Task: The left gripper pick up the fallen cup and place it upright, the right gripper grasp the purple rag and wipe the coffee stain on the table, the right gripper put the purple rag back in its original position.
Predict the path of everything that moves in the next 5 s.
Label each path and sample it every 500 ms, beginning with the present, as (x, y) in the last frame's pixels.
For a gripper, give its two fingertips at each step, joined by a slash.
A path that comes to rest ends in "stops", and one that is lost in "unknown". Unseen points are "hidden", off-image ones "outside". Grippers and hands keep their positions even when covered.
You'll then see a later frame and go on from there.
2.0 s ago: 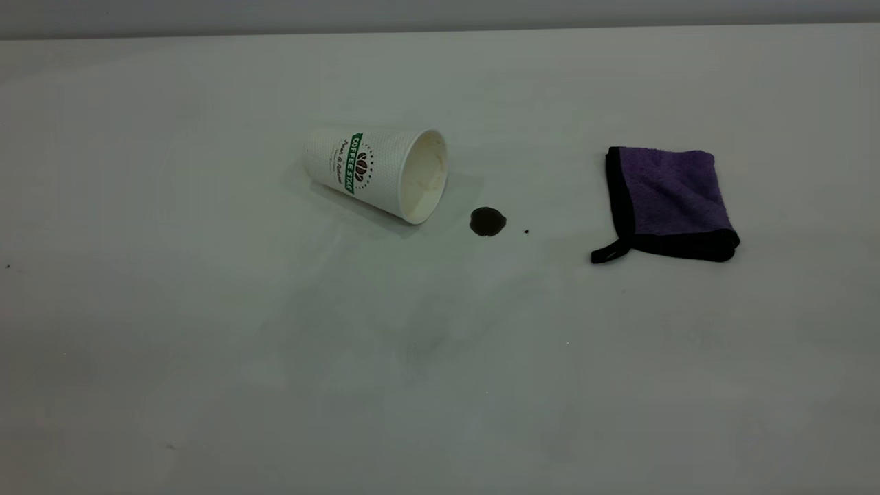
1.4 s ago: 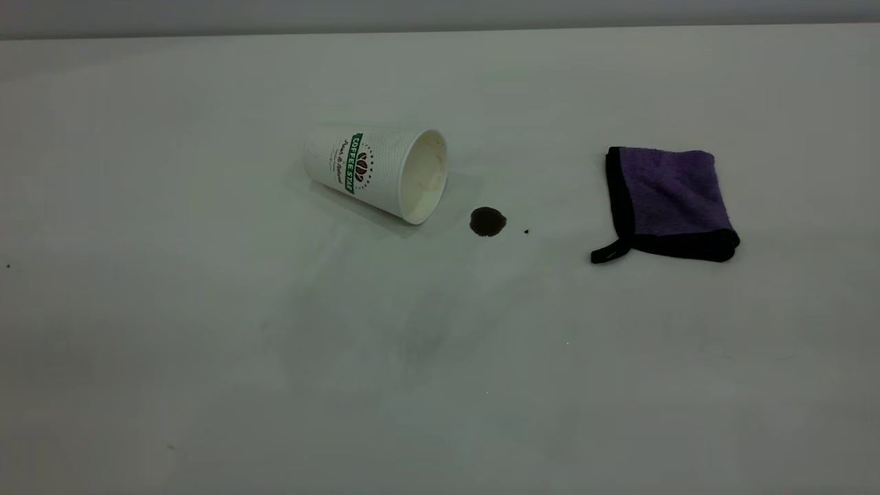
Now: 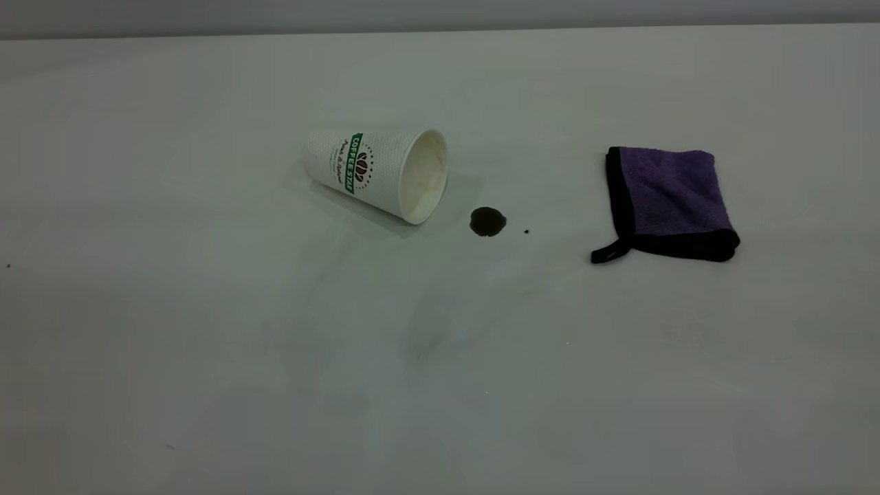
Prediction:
white paper coffee cup: (381, 173) (381, 173) (381, 173) (381, 173) (381, 173) (381, 173) (381, 173) (361, 167) (364, 127) (354, 121) (353, 137)
robot's left gripper: outside outside (152, 66)/(224, 91) (346, 83)/(408, 111) (370, 108)/(426, 136) (378, 98)/(434, 126) (371, 118)/(422, 150) (359, 119)/(394, 145) (347, 88)/(349, 90) (325, 65)/(327, 66) (316, 87)/(317, 87)

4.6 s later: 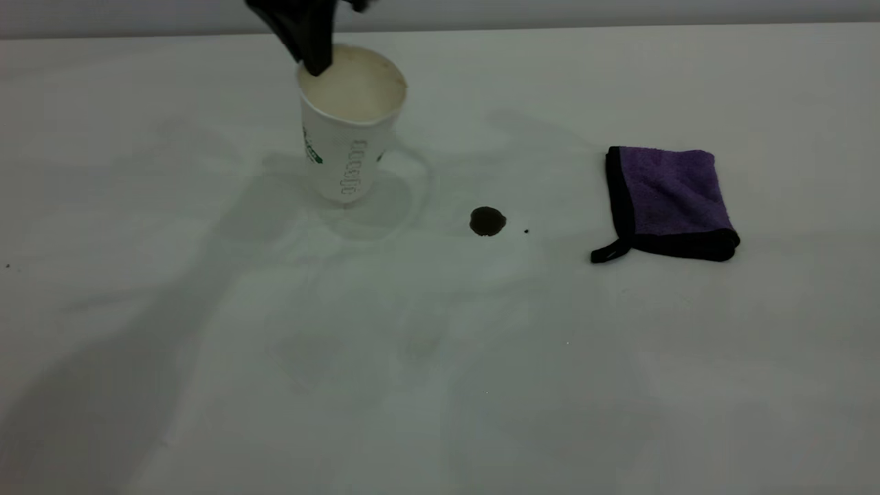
white paper coffee cup: (351, 122) (354, 141) (355, 156) stops
robot's left gripper: (315, 66)/(316, 67) (319, 99)/(321, 99) (314, 108)/(329, 110) (277, 31)/(318, 34) outside outside stops

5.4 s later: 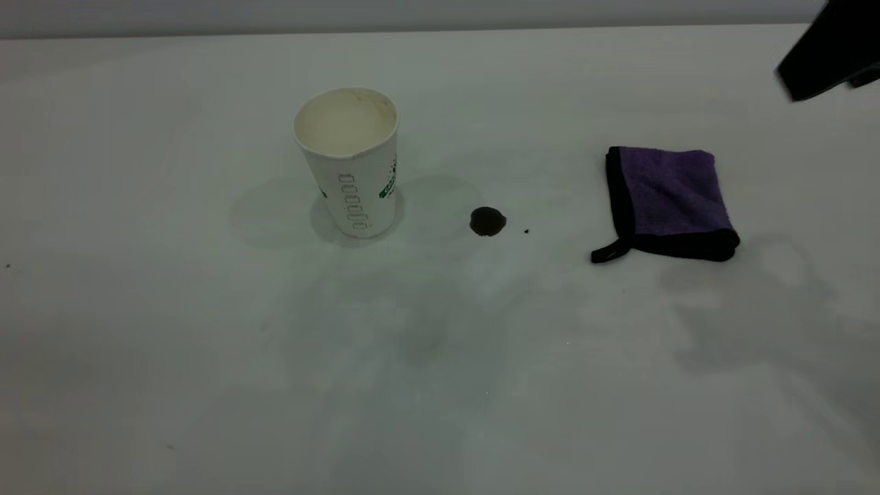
purple rag with black trim: (670, 203) (670, 203) (670, 203) (658, 203) (602, 213) (523, 248) (476, 291) (525, 277) (632, 205) (667, 199) (679, 199)
robot's right gripper: (794, 88)/(850, 74) (704, 172)/(754, 163) (674, 173)/(718, 156) (682, 189)/(693, 184) (594, 190)/(598, 188) (519, 216)/(522, 214) (480, 286)/(483, 283) (497, 253)/(500, 250) (644, 188)/(649, 186) (690, 185)/(722, 177) (699, 13)/(740, 15)

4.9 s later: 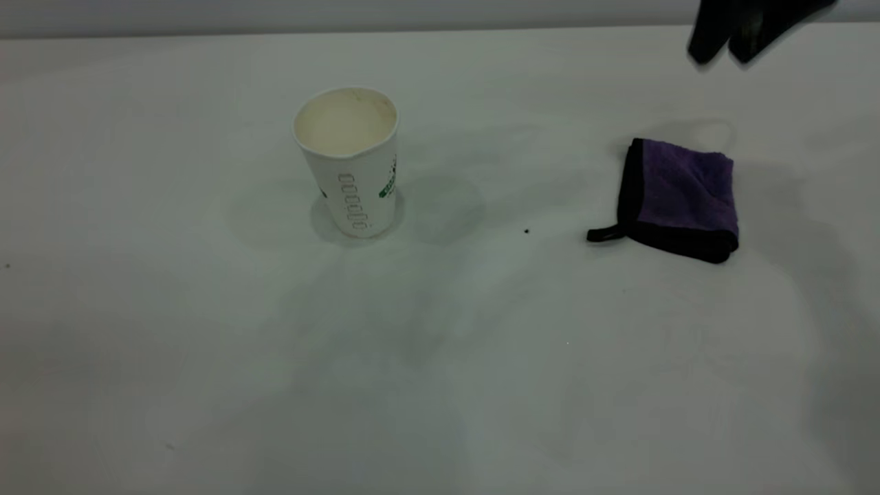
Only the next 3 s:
robot's right gripper: (697, 48)/(738, 47) outside outside outside outside stops

